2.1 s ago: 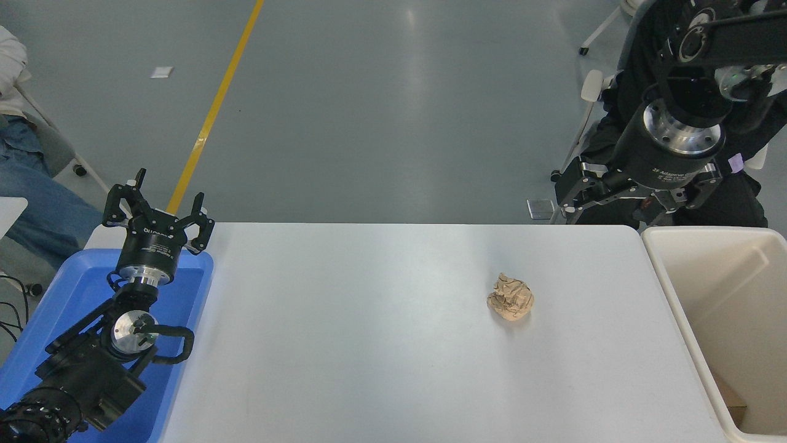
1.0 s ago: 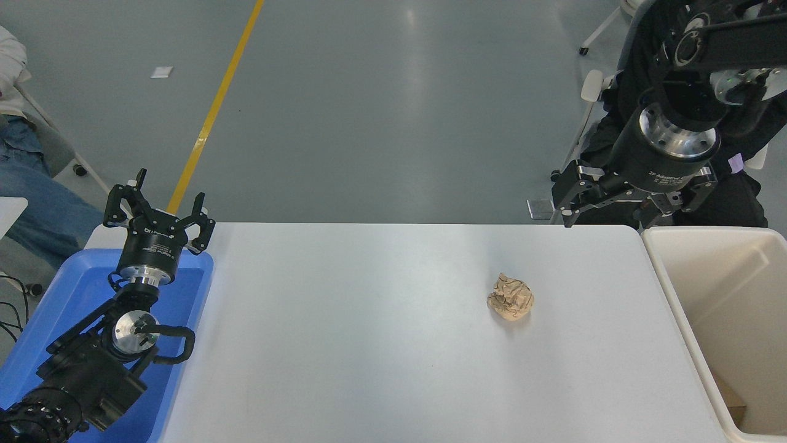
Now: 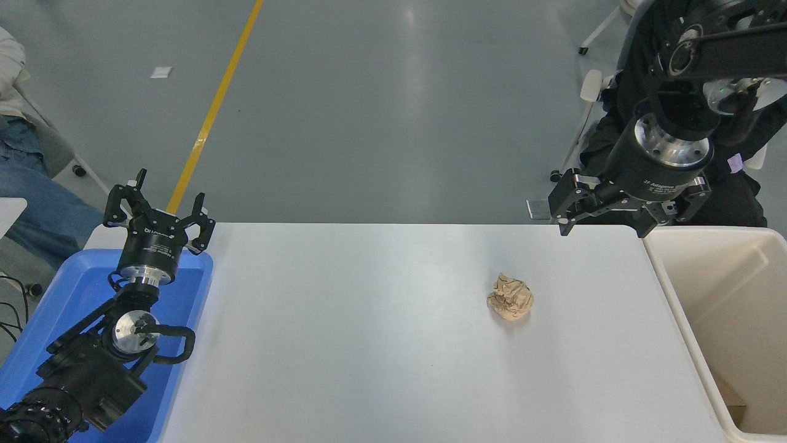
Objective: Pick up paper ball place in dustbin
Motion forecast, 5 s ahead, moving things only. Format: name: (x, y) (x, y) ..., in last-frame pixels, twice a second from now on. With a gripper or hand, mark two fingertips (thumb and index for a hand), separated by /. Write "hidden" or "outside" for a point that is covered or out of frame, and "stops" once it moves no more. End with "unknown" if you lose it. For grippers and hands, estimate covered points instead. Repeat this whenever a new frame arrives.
crumpled brown paper ball: (510, 299) (510, 299) (510, 299) (510, 299) (510, 299) (510, 299) (510, 299) (511, 300) (511, 304) (496, 305) (516, 271)
robot's right gripper: (561, 231)/(630, 234) (542, 223)/(601, 232) (509, 255)/(560, 260) (507, 267)/(556, 271) (509, 275)/(557, 283) (499, 279)/(544, 290) (498, 283)/(542, 297) (504, 287)/(546, 303) (516, 303)/(516, 303) (498, 306)/(498, 306) (506, 272)/(506, 272)

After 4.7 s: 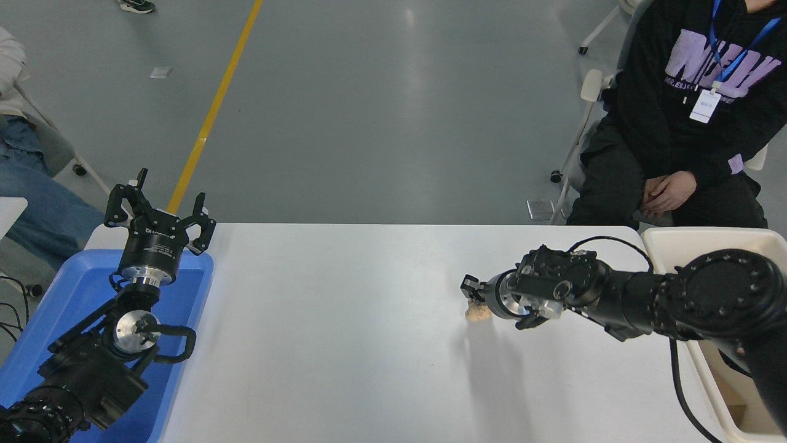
crumpled brown paper ball: (483, 303) (534, 254) (586, 209) (655, 185) hidden hidden hidden hidden hidden hidden hidden
left hand: (663, 183)/(658, 212) (663, 183)/(658, 212) (663, 184)/(658, 212) (663, 185)/(658, 212) (663, 185)/(658, 212) (664, 189)/(658, 216) (672, 199)/(661, 223) (677, 204)/(665, 224) outside outside outside
right hand: (651, 194)/(647, 207) (651, 194)/(647, 207) (651, 194)/(647, 207) (651, 195)/(647, 207) (652, 196)/(647, 208) (652, 201)/(647, 213) (657, 213)/(654, 223) (655, 222)/(655, 231) (652, 225)/(653, 234) outside outside
robot's right gripper: (484, 303)/(484, 303) (530, 252)/(530, 252) (576, 203)/(576, 203) (640, 183)/(640, 183) outside outside outside (767, 304)/outside (786, 292)/outside outside (766, 292)/outside

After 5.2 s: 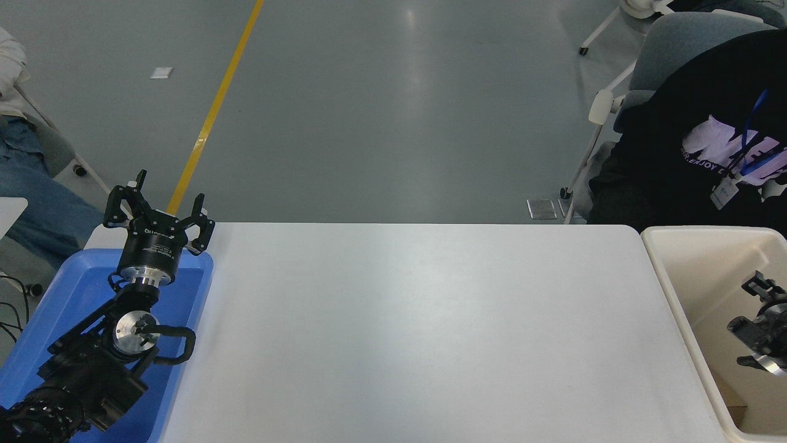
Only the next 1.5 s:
left hand: outside (785, 185)/(781, 198) (727, 376)/(720, 390) outside
robot's right gripper: (773, 287)/outside (757, 256)/outside (687, 237)/(751, 260) (616, 198)/(686, 213)

